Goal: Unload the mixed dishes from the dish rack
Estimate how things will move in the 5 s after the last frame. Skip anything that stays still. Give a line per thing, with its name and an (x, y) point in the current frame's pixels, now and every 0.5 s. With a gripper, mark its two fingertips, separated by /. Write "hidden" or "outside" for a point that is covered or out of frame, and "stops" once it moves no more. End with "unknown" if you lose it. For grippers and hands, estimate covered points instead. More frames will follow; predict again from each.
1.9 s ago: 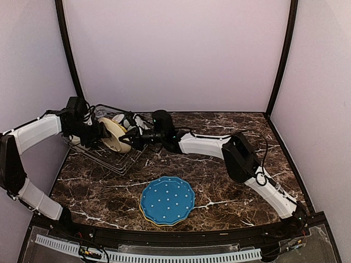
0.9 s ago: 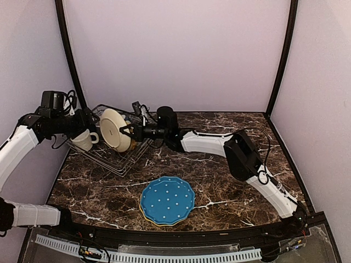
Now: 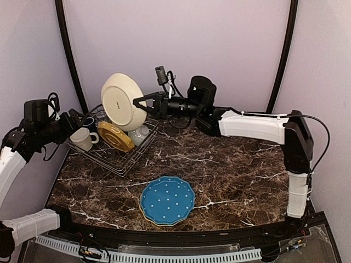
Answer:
cream plate with bird design: (123, 102) (166, 163) (175, 180) (166, 185) (162, 195) (164, 199) stops
robot's left gripper: (73, 128)/(85, 117) (79, 135)/(91, 123) (81, 135)/(92, 124) (82, 136)/(93, 125) (82, 137)/(94, 126) (82, 139)/(95, 127) (91, 143)/(105, 130) (98, 143)/(113, 127) (107, 137)/(116, 124) (110, 133)/(116, 124) (111, 130)/(114, 125)
robot's right gripper: (134, 102)/(134, 102) (175, 169)/(175, 167) (184, 189)/(184, 187) (172, 202)/(172, 200) (164, 213)/(163, 209) (168, 222)/(169, 201) (179, 193)/(190, 167) (188, 156)/(207, 149) (191, 164)/(210, 158) (192, 168)/(211, 161) (194, 169)/(212, 163)

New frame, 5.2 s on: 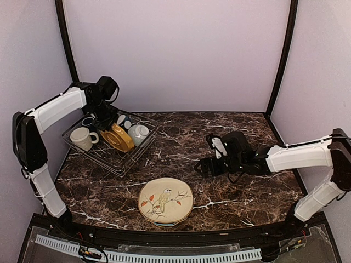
yellow polka-dot plate: (116, 136) (114, 132) (112, 128) (115, 112) (134, 122) (157, 136) (174, 149) (181, 158) (180, 171) (170, 186) (166, 194)
robot's left gripper: (111, 130)/(115, 124) (110, 125)/(114, 120) (106, 121)/(111, 115) (105, 105)/(109, 98) (118, 109)/(121, 104) (140, 135)/(142, 132) (157, 150)/(158, 147) (157, 149)/(161, 143) (118, 134)/(135, 131) (108, 132)/(127, 130) (104, 133)/(122, 129)
robot's right gripper: (195, 168)/(214, 162) (196, 168)/(214, 163) (195, 167)/(213, 162) (191, 161)/(209, 157) (194, 153)/(210, 152) (194, 144)/(200, 151) (191, 152)/(192, 155) (200, 158)/(200, 159) (200, 168)/(201, 170) (183, 181)/(186, 181) (179, 183)/(184, 183)

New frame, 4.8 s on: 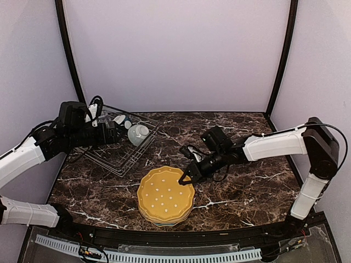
pale green bowl: (138, 134) (138, 134) (138, 134) (138, 134) (138, 134) (138, 134) (139, 134) (138, 132) (137, 121) (174, 121) (197, 136)
robot's left gripper: (106, 133)/(124, 130) (103, 137)/(121, 131) (115, 145)/(132, 139) (126, 143)/(142, 136) (130, 143)/(145, 133) (130, 141)/(146, 131) (132, 138)/(144, 132) (130, 136)/(142, 130) (128, 126)/(139, 118) (163, 126)/(167, 117) (191, 143)/(191, 133)
robot's right gripper: (180, 183)/(182, 183) (179, 184)/(189, 182) (182, 175)/(196, 168) (190, 169)/(206, 162) (191, 167)/(207, 160) (192, 167)/(209, 160) (192, 167)/(209, 161) (192, 168)/(208, 162) (189, 166)/(205, 161) (191, 149)/(199, 151) (207, 139)/(203, 141)

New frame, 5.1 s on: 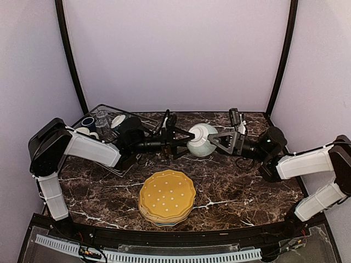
pale green bowl: (202, 140) (210, 141) (219, 142) (221, 173) (214, 201) (210, 206) stops
robot's left gripper: (194, 147)/(194, 137) (199, 144)/(195, 137) (175, 153)/(179, 140) (154, 127)/(167, 122) (138, 131)/(155, 129) (132, 129)/(150, 128) (123, 131)/(142, 131) (103, 131)/(122, 129) (97, 126)/(116, 125) (107, 115)/(126, 120) (115, 118)/(133, 126)
robot's right gripper: (209, 138)/(204, 139) (211, 138)/(209, 138) (216, 140)/(216, 140) (211, 180)/(213, 179) (207, 215)/(208, 213) (198, 221)/(205, 209) (193, 186)/(211, 170) (194, 166)/(212, 159) (193, 165)/(212, 158) (194, 166)/(212, 159) (192, 168)/(211, 161)

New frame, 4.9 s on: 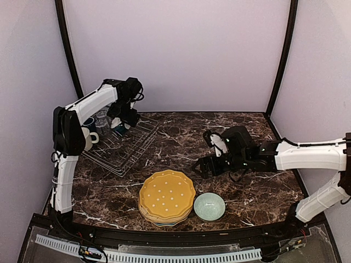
dark teal bowl with white interior: (121, 124) (121, 124) (121, 124) (121, 124) (121, 124) (117, 115) (120, 106) (156, 130) (178, 147) (187, 162) (199, 167)
robot's left gripper: (115, 118)/(132, 126) (118, 115)/(135, 124) (118, 117)/(134, 125) (120, 117)/(133, 123) (120, 117)/(133, 122) (115, 106)/(130, 111) (112, 94)/(128, 93) (147, 126)/(155, 118) (169, 142)/(175, 134) (178, 156)/(184, 148) (172, 150)/(182, 144)
robot's right gripper: (193, 168)/(211, 161) (192, 170)/(210, 163) (191, 171)/(209, 164) (191, 171)/(209, 164) (191, 171)/(209, 164) (191, 172)/(208, 165) (189, 171)/(207, 164) (185, 163)/(200, 158) (189, 159)/(200, 157) (195, 158)/(197, 157) (206, 164)/(207, 163)

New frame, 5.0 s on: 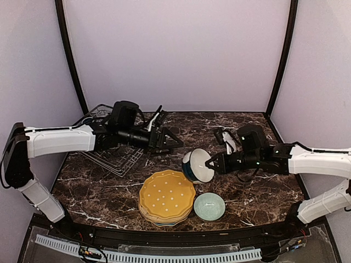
dark teal bowl with white interior: (198, 165) (215, 190) (214, 201) (213, 203) stops
clear drinking glass: hidden hidden hidden hidden hidden (103, 127) (103, 127) (103, 127) (103, 127) (104, 125) (109, 106)
robot's left gripper: (172, 150)/(182, 144) (157, 140)/(169, 135) (153, 140)/(166, 136) (151, 139)/(164, 135) (136, 135)/(151, 132) (100, 126)/(119, 122) (91, 118)/(109, 112) (93, 129)/(109, 124) (96, 127)/(108, 123) (94, 126)/(107, 122) (96, 104)/(107, 97)
robot's right gripper: (206, 164)/(207, 163) (222, 186)/(224, 185) (223, 194)/(224, 194) (216, 192)/(221, 188) (212, 173)/(225, 165) (197, 164)/(215, 154) (196, 170)/(215, 160) (192, 168)/(212, 158) (188, 169)/(207, 159) (187, 167)/(206, 158) (178, 166)/(197, 157)

